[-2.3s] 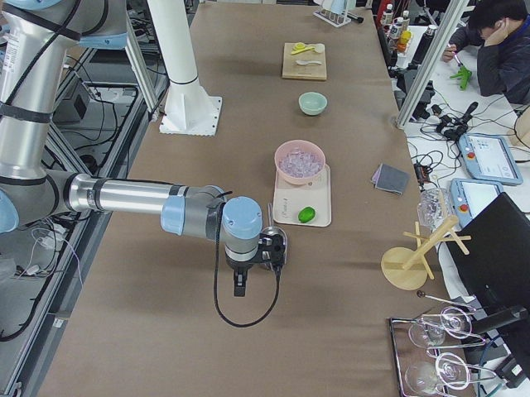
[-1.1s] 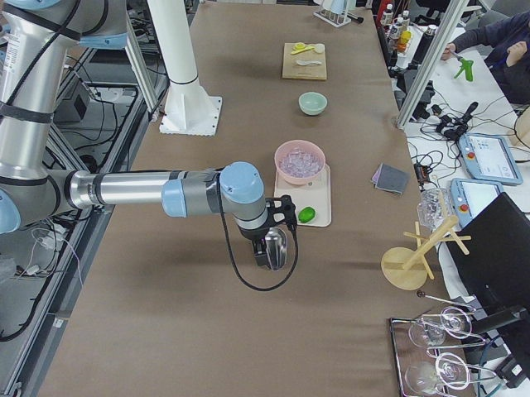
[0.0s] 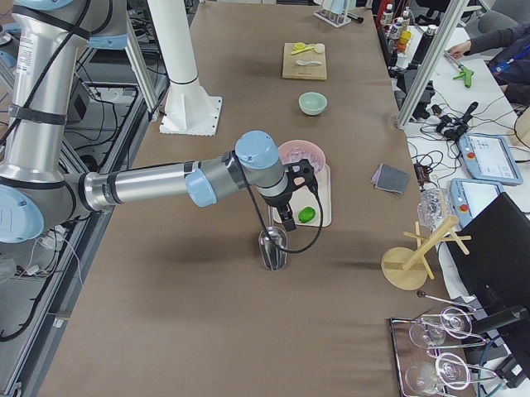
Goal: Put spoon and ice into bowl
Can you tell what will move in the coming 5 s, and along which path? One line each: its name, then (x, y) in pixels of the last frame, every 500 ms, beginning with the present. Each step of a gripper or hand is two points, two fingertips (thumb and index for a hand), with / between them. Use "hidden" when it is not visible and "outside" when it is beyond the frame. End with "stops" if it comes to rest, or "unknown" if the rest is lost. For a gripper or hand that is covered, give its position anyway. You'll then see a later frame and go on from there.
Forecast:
white spoon: (308, 63) (308, 63) (308, 63) (308, 63) (309, 63) (309, 63) (310, 67) (309, 80) (309, 93) (313, 99) (314, 100)
hand on the left: (452, 51)/(448, 54) (451, 52)/(446, 54) (450, 52)/(445, 54) (450, 51)/(446, 54) (452, 52)/(448, 54) (454, 52)/(449, 54) (456, 52)/(451, 55) (456, 52)/(451, 55) (457, 52)/(452, 55) (458, 53)/(454, 57) (470, 57)/(466, 60)
robot's left gripper: outside (313, 22)/(311, 27) (314, 41)/(313, 48) (313, 53)/(312, 60) (312, 61)/(312, 66) (312, 63)/(312, 64) (317, 66)/(318, 67) (315, 85)/(316, 86) (313, 92)/(315, 93) (312, 90)/(315, 92) (309, 62)/(309, 70)
robot's right gripper: (283, 200)/(292, 226) (293, 167)/(297, 189) (296, 154)/(295, 173) (296, 150)/(294, 167) stops

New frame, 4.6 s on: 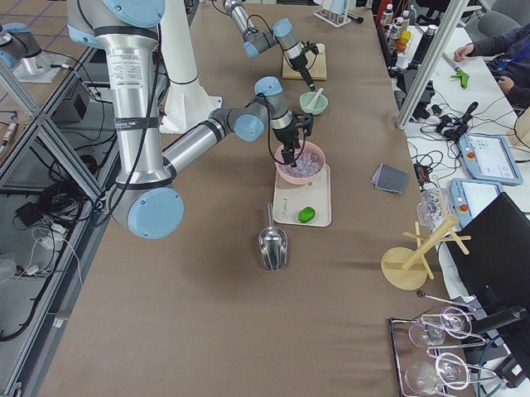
clear ice cube: (296, 165) (296, 165) (296, 165) (296, 165) (296, 165) (297, 164) (298, 161) (299, 159) (308, 142) (308, 124) (307, 108)
hand on the left: (459, 54)/(455, 58) (474, 58)/(470, 61) (489, 61)/(484, 64) outside outside outside outside outside outside outside outside
robot's left gripper: (310, 86)/(313, 89) (310, 54)/(309, 62) (312, 42)/(308, 50) (311, 41)/(307, 50) (311, 41)/(307, 50) (311, 41)/(307, 50) (311, 41)/(307, 50) (311, 41)/(307, 50) (311, 42)/(307, 50) (318, 27)/(312, 36) (319, 3)/(313, 11)
robot's right gripper: (298, 149)/(295, 166) (299, 153)/(296, 169) (301, 153)/(299, 166) (301, 155)/(299, 166) (299, 158)/(298, 167) (298, 158)/(297, 167) (298, 157)/(297, 164) (300, 156)/(299, 160) (307, 140)/(306, 145) (309, 115)/(309, 120) (308, 104)/(307, 109)

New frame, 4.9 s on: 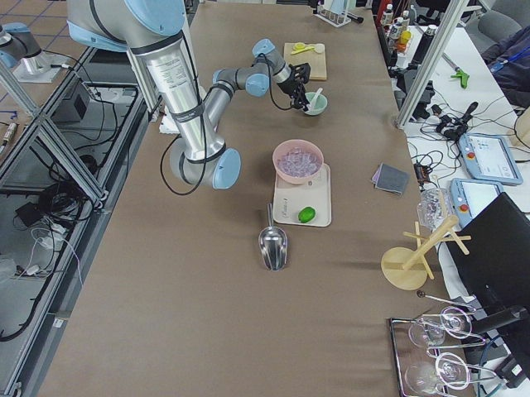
clear ice cube: (306, 109) (309, 101) (311, 95) (311, 108) hidden hidden hidden hidden hidden (311, 108) (311, 108)
robot's left gripper: (321, 5)/(314, 14) (312, 1)/(307, 10) (309, 1)/(305, 10) (307, 2)/(303, 10) (302, 2)/(299, 10) outside/(295, 2) outside stops
robot's right gripper: (308, 105)/(307, 110) (311, 96)/(310, 101) (310, 93)/(308, 97) (309, 89)/(305, 98) (319, 84)/(312, 97) (315, 100)/(312, 116) (318, 134)/(320, 149) (308, 183)/(316, 203) (265, 234)/(269, 261) (240, 255)/(237, 285) (235, 256)/(230, 287)

